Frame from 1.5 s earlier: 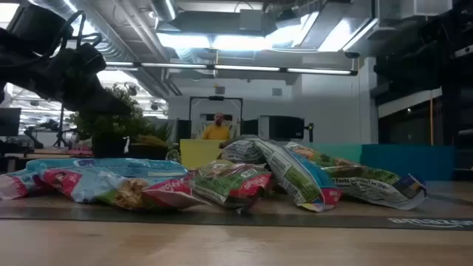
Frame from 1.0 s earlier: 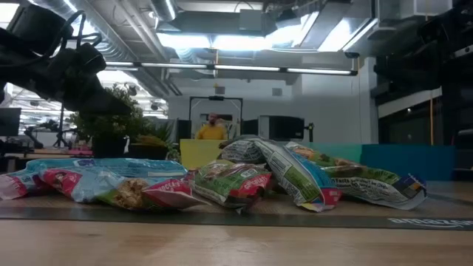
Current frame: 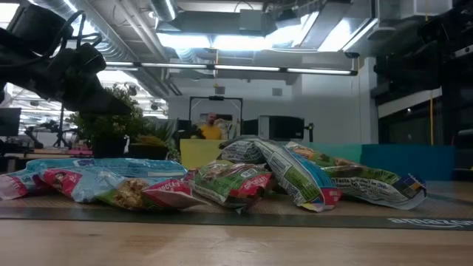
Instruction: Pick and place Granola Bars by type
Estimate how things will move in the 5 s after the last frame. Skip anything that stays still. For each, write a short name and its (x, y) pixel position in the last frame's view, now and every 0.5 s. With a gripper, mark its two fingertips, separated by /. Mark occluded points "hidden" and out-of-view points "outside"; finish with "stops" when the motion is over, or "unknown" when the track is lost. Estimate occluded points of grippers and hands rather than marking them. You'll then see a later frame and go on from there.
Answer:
robot's right gripper: (377, 67)/(375, 68) (377, 67)/(375, 68) (377, 68)/(375, 68) (375, 61)/(373, 63) (380, 8)/(378, 10) outside outside/(325, 6) (325, 83)/(318, 103) (312, 129)/(314, 144) (313, 159)/(318, 170) (312, 158)/(314, 163)

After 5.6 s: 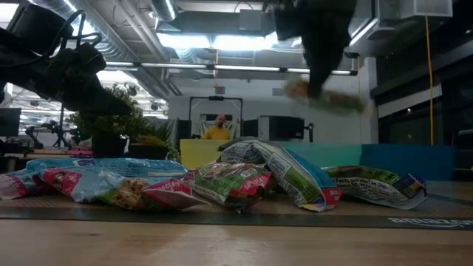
green granola bar packet: (327, 99) (345, 87) (363, 74) (378, 74) (385, 120) (386, 146) hidden hidden hidden hidden hidden
robot's right gripper: (310, 88)/(310, 89) (321, 26)/(321, 26) (369, 29)/(369, 29) (368, 77)/(369, 78) (375, 121)/(375, 121) (381, 143)/(381, 143) (381, 145)/(382, 146) (378, 144)/(382, 145) (339, 96)/(340, 99) (325, 48)/(320, 53) (333, 33)/(324, 37)

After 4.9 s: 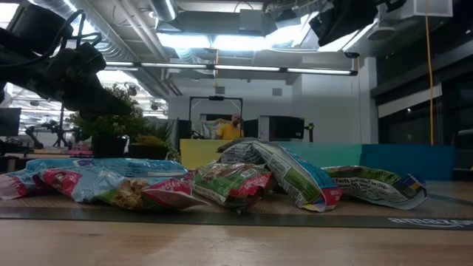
white and orange granola bar packet: hidden hidden hidden hidden hidden hidden hidden hidden hidden (251, 127) (260, 94)
robot's right gripper: (330, 37)/(322, 40) (345, 17)/(333, 22) (333, 17)/(308, 24) (326, 58)/(295, 63) (330, 108)/(296, 108) (324, 146)/(288, 138) (317, 171)/(281, 160) (318, 184)/(286, 175) (293, 173)/(284, 170) (257, 127)/(252, 125) (270, 97)/(267, 98)

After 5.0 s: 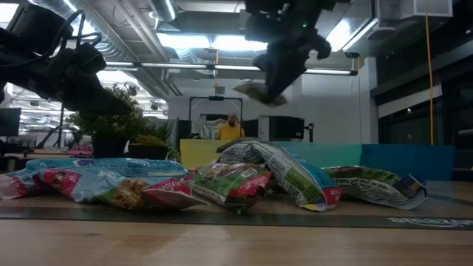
white and orange granola bar packet: (260, 94) (301, 50) (336, 54) (366, 59) (374, 71) (378, 109) (390, 135) (392, 143) hidden hidden hidden
robot's right gripper: (270, 97)/(267, 98) (310, 53)/(310, 55) (346, 49)/(347, 51) (378, 61)/(379, 62) (383, 71)/(384, 72) (385, 112)/(387, 112) (401, 140)/(404, 141) (398, 147)/(401, 148) (397, 147)/(401, 148) (383, 133)/(390, 138) (348, 75)/(347, 82)

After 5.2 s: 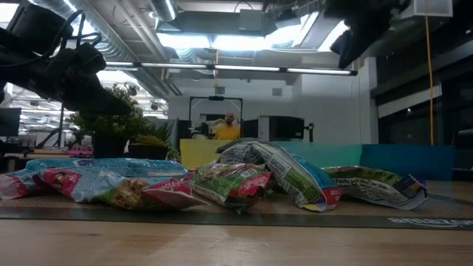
green and blue granola bar packet: (367, 185) (367, 185) (367, 185) (367, 185) (367, 185) (367, 186) (367, 186) (364, 185) (307, 136) (265, 71) (272, 45)
robot's right gripper: (351, 57)/(343, 65) (409, 47)/(385, 59) (408, 23)/(378, 26) (379, 8)/(324, 5) (367, 106)/(313, 95) (375, 158)/(318, 149) (373, 188)/(314, 179) (347, 187)/(321, 182) (290, 141)/(286, 141) (254, 68)/(253, 68) (273, 44)/(272, 44)

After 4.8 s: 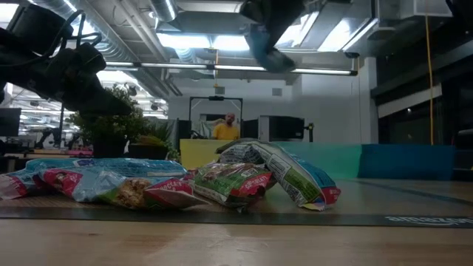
green and blue granola bar packet: (268, 52) (277, 36) (292, 41) (294, 73) (293, 112) (299, 136) (307, 148) hidden hidden hidden hidden
robot's right gripper: (266, 49)/(265, 50) (270, 28)/(269, 29) (292, 40)/(293, 40) (305, 83)/(306, 83) (291, 114)/(291, 114) (305, 139)/(305, 139) (307, 148)/(307, 148) (299, 142)/(300, 142) (283, 110)/(282, 111) (289, 51)/(281, 53) (273, 11)/(262, 10)

